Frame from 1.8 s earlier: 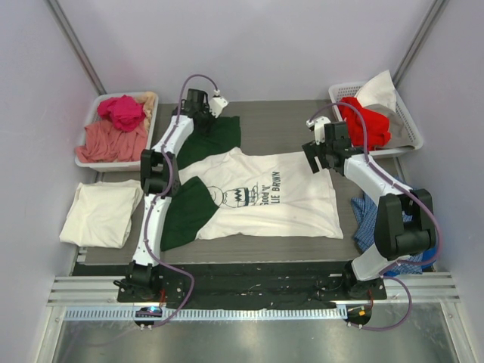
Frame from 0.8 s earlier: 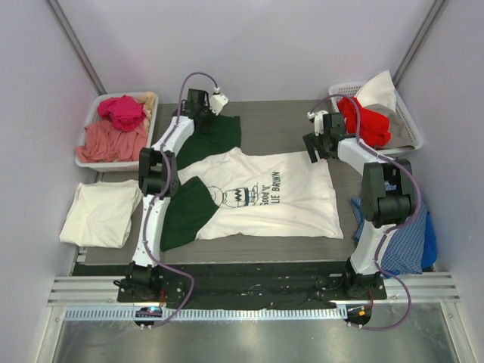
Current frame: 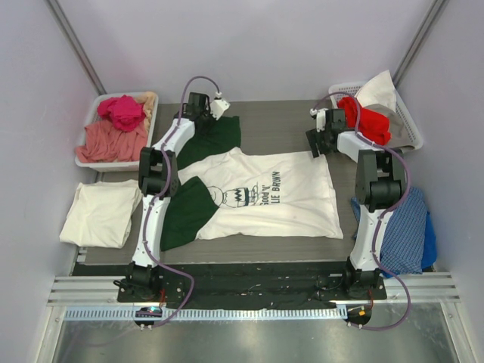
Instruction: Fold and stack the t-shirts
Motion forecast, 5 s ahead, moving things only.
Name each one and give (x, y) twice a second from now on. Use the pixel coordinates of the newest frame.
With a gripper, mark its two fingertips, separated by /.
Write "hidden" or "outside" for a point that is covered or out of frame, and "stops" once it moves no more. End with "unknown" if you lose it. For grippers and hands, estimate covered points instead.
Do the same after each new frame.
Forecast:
white t-shirt with dark green sleeves: (247, 189) (247, 188) (247, 187) (247, 187) (247, 190) (247, 194) (247, 200) (247, 204) (247, 207) stops
robot's left gripper: (208, 128)/(208, 128) (207, 128)/(207, 128) (206, 128)/(206, 128) (206, 109)/(207, 109) (197, 126)/(198, 126) (187, 130)/(187, 131) (182, 151)/(182, 151) (178, 165)/(178, 165) (177, 182)/(177, 182) (174, 192)/(174, 192) (175, 196)/(175, 196)
robot's right gripper: (314, 154)/(330, 149) (315, 153)/(323, 151) (320, 153)/(320, 153) (321, 153)/(321, 153) (327, 151)/(327, 151) (328, 167)/(328, 167) (329, 177)/(329, 177) (330, 188)/(330, 188) (333, 200)/(333, 200) (333, 206)/(340, 201) (336, 216)/(343, 210)

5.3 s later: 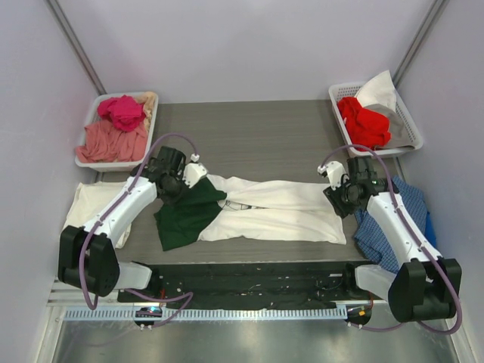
robot's left gripper: (174, 201)/(174, 201) (174, 202)/(175, 202) (175, 202)/(175, 202) (175, 200)/(176, 200) (175, 203)/(176, 204) (174, 208)/(178, 213) (183, 177)/(195, 190) (194, 173)/(203, 185) (190, 173)/(198, 183) (190, 177)/(198, 186) (195, 185)/(196, 186)
robot's right gripper: (337, 212)/(344, 206) (331, 200)/(338, 195) (327, 207)/(335, 201) (326, 221)/(333, 215) (328, 226)/(334, 220) (329, 221)/(335, 214) (328, 218)/(334, 212) (329, 221)/(336, 215) stops

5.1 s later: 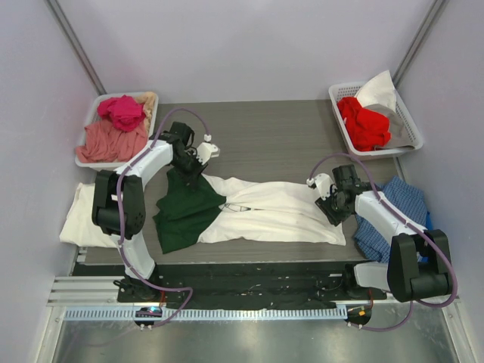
robot's left gripper: (195, 186)/(196, 187) (193, 197)/(193, 197) (194, 218)/(194, 218) (188, 224)/(190, 228) (179, 213)/(184, 220) (169, 206)/(175, 215) (160, 196)/(167, 205) (160, 197)/(166, 205) (160, 202)/(165, 207) (164, 212)/(164, 212) (160, 213)/(161, 215)

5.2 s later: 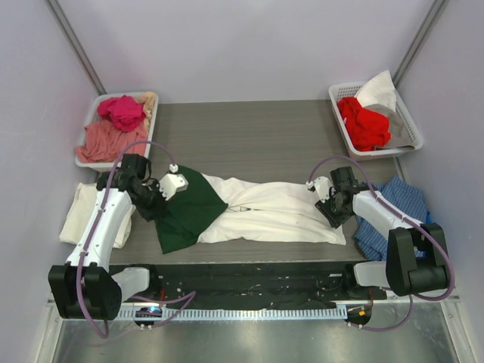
robot's left gripper: (160, 215)/(161, 217) (169, 222)/(172, 230) (184, 229)/(185, 238) (192, 228)/(193, 236) (194, 231)/(194, 233) (201, 236)/(201, 236) (208, 240)/(208, 240) (212, 238)/(212, 241) (207, 211)/(209, 230) (190, 190)/(200, 209) (187, 191)/(197, 210)
robot's right gripper: (332, 225)/(338, 219) (332, 225)/(338, 219) (332, 225)/(338, 219) (332, 225)/(338, 219) (332, 225)/(338, 220) (332, 225)/(338, 220) (332, 225)/(338, 220) (332, 225)/(338, 220) (331, 224)/(341, 215) (326, 202)/(342, 188) (324, 208)/(339, 193)

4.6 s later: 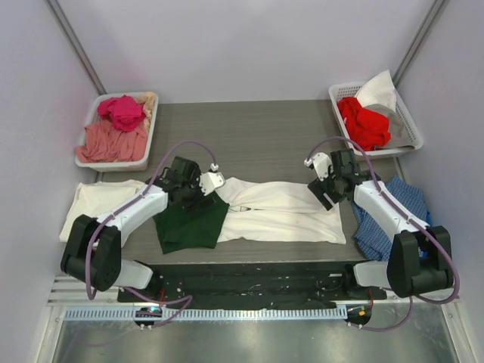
white t-shirt with dark green sleeves: (245, 210) (245, 210) (245, 210) (245, 208) (245, 202) (255, 186) (259, 182) (256, 180) stops
robot's left gripper: (190, 190)/(199, 209) (186, 192)/(196, 210) (181, 193)/(192, 211) (182, 193)/(192, 211) (185, 182)/(195, 199) (198, 138)/(208, 155) (216, 118)/(225, 136) (233, 115)/(240, 134) (245, 112)/(250, 131) (244, 111)/(253, 131) (222, 102)/(235, 125)
robot's right gripper: (324, 203)/(340, 189) (324, 207)/(340, 192) (320, 209)/(334, 194) (316, 214)/(328, 199) (314, 215)/(325, 199) (306, 220)/(316, 203) (289, 222)/(296, 204) (270, 230)/(274, 211) (248, 230)/(250, 211) (249, 226)/(253, 205) (258, 217)/(266, 191)

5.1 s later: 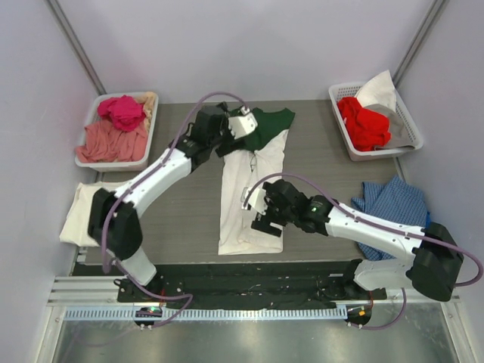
white t-shirt with dark green sleeves: (253, 177) (253, 177) (253, 177) (253, 177) (253, 177) (253, 177) (253, 177) (253, 174) (253, 160) (253, 155) (253, 151)
robot's left gripper: (216, 118)/(229, 142) (218, 198)/(226, 220) (213, 224)/(224, 242) (219, 232)/(228, 250) (223, 233)/(232, 249) (224, 232)/(233, 247) (226, 235)/(230, 241) (229, 231)/(229, 231) (229, 190)/(229, 190) (232, 175)/(232, 175) (232, 161)/(232, 161)
robot's right gripper: (266, 224)/(273, 199) (281, 242)/(286, 218) (279, 242)/(285, 219) (279, 243)/(284, 220) (277, 248)/(282, 225) (277, 253)/(281, 231) (279, 242)/(279, 241) (276, 232)/(276, 232) (276, 212)/(276, 212) (279, 184)/(279, 184) (277, 165)/(277, 165)

